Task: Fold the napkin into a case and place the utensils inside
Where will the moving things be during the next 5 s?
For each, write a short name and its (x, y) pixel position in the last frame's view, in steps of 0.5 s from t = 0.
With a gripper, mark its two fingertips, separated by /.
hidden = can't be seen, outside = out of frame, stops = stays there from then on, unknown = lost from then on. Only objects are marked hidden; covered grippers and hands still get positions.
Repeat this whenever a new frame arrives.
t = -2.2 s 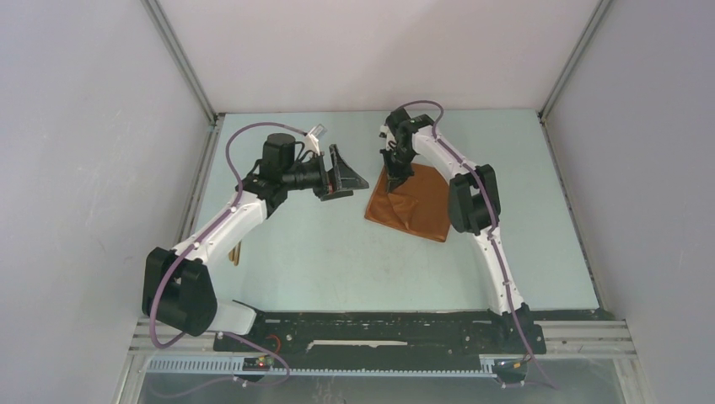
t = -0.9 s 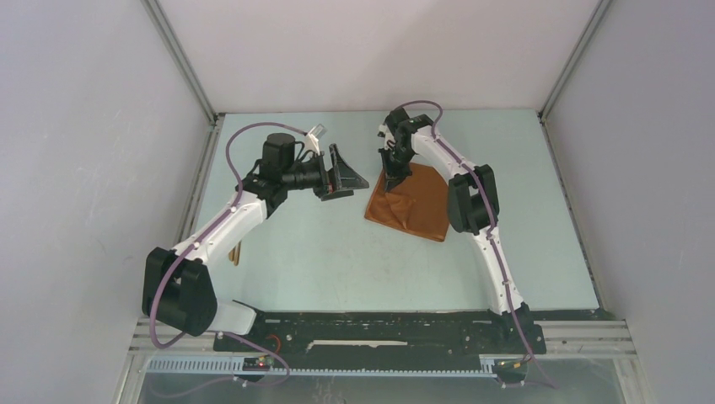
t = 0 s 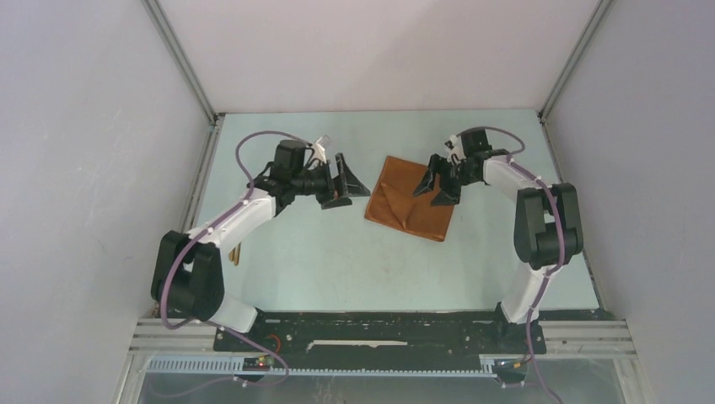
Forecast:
robot's right gripper: (413, 195)/(428, 204) (407, 197)/(414, 209) (405, 195)/(410, 206) (403, 197)/(409, 209) (397, 199)/(402, 209) (376, 201)/(384, 210) (431, 203)/(446, 211) (435, 230)/(444, 240) (435, 234)/(437, 237) (437, 236)/(437, 236) (444, 237)/(444, 237)

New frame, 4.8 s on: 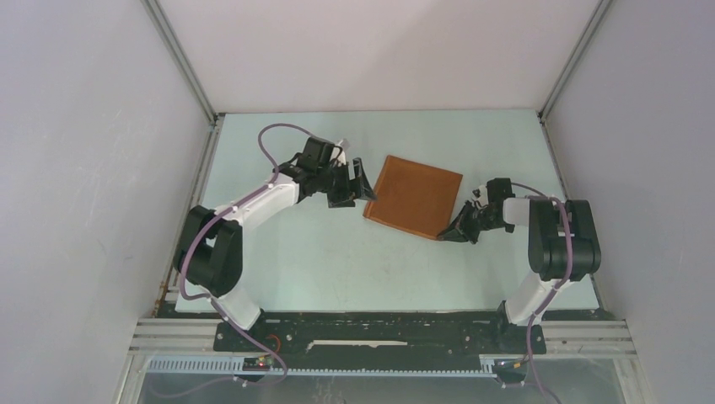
brown cloth napkin: (414, 198) (431, 199) (447, 188) (447, 187) (447, 187) (447, 187) (439, 195) (436, 206) (437, 213) stops
robot's left gripper: (356, 205)/(376, 198) (365, 198)/(384, 188) (380, 177)/(398, 168) (384, 176)/(400, 171) (390, 181)/(402, 178) (395, 182)/(399, 181) (390, 202)/(390, 202) (410, 251)/(410, 251) (394, 257)/(402, 246) (425, 231)/(427, 230) (413, 252)/(414, 251)
robot's right gripper: (439, 237)/(439, 237) (474, 226)/(474, 226) (487, 186)/(511, 190) (457, 188)/(483, 197) (453, 190)/(478, 200) (452, 191)/(477, 201) (456, 209)/(479, 222) (471, 223)/(492, 238) (474, 225)/(490, 238) stops

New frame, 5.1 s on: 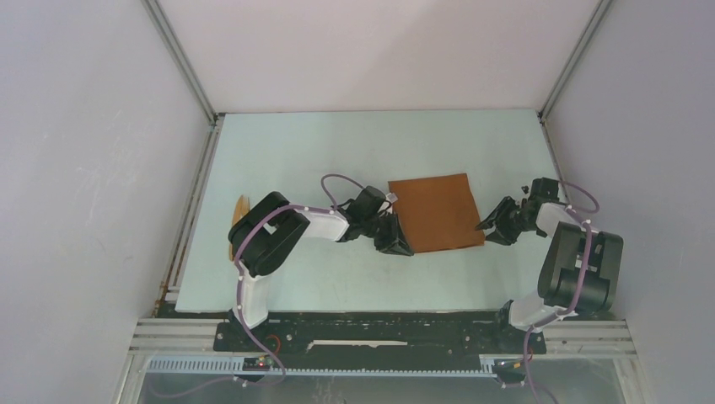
robot's right gripper: (476, 228)/(484, 237) (476, 226)/(485, 236) (476, 227)/(486, 237) (474, 228)/(482, 236) (475, 232)/(479, 236) (477, 235)/(481, 239) (479, 237)/(479, 237) (477, 236)/(477, 236) (462, 228)/(462, 228) (406, 197)/(406, 197) (400, 186)/(400, 186)

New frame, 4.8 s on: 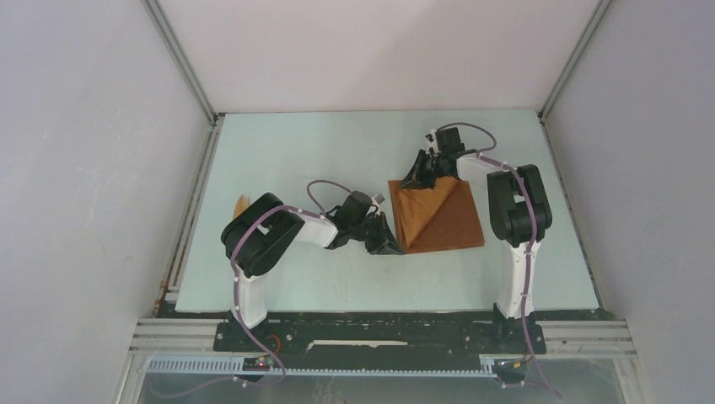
robot's left gripper: (403, 252)/(403, 252) (403, 252)/(403, 252) (400, 252)/(402, 251) (400, 248)/(400, 248) (400, 251)/(400, 251) (400, 251)/(400, 251) (396, 242)/(397, 241) (419, 223)/(419, 223) (411, 240)/(411, 240) (408, 241)/(408, 241) (406, 242)/(406, 242)
robot's right gripper: (400, 186)/(400, 186) (398, 185)/(398, 185) (397, 184)/(397, 184) (397, 184)/(397, 184) (397, 183)/(397, 183) (396, 185)/(396, 185) (392, 182)/(396, 185) (426, 156)/(436, 167) (432, 167)/(438, 180) (442, 165)/(445, 180) (452, 154)/(454, 169)

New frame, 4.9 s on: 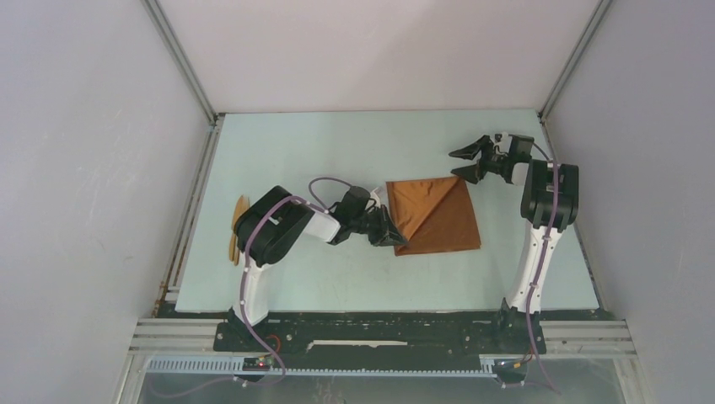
robot's left gripper: (406, 242)/(406, 242) (407, 238)/(414, 234) (398, 200)/(407, 194) (333, 206)/(343, 200) (325, 225)/(335, 219) (326, 223)/(335, 217) (325, 221)/(335, 215) (325, 223)/(335, 216) stops
robot's right gripper: (451, 155)/(453, 170) (467, 135)/(475, 152) (417, 206)/(435, 213) (392, 233)/(403, 231) (388, 244)/(398, 242) (388, 247)/(397, 245) (388, 246)/(397, 244) (388, 244)/(398, 242) (390, 246)/(400, 245) (395, 247)/(399, 246) (397, 245)/(397, 245)

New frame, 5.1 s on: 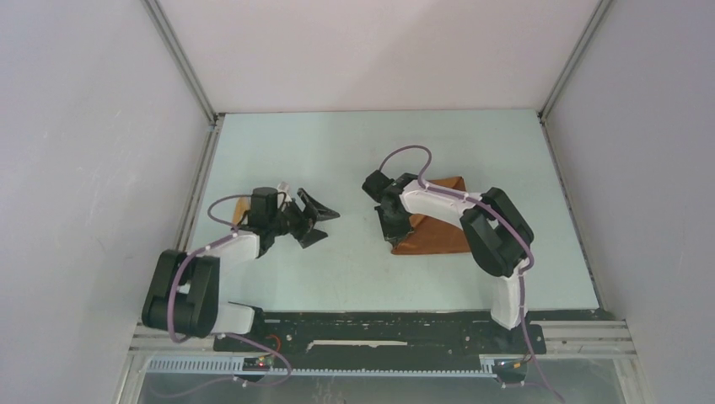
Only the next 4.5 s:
brown cloth napkin: (430, 217) (429, 217) (430, 217) (430, 217) (430, 217) (430, 217) (381, 218) (332, 221) (333, 226) (359, 230)
robot's left gripper: (327, 233)/(338, 214) (362, 207)/(375, 186) (379, 198)/(389, 182) (385, 194)/(390, 185) (387, 191)/(391, 185) (391, 187)/(391, 187) (362, 177)/(362, 177) (305, 145)/(305, 145) (371, 197)/(371, 197) (403, 201)/(403, 201)
robot's right gripper: (396, 243)/(396, 243) (395, 240)/(395, 240) (398, 235)/(398, 235) (398, 232)/(398, 232) (399, 231)/(399, 231) (399, 231)/(399, 231) (367, 239)/(367, 239) (309, 229)/(309, 229) (369, 258)/(369, 258) (395, 261)/(395, 261)

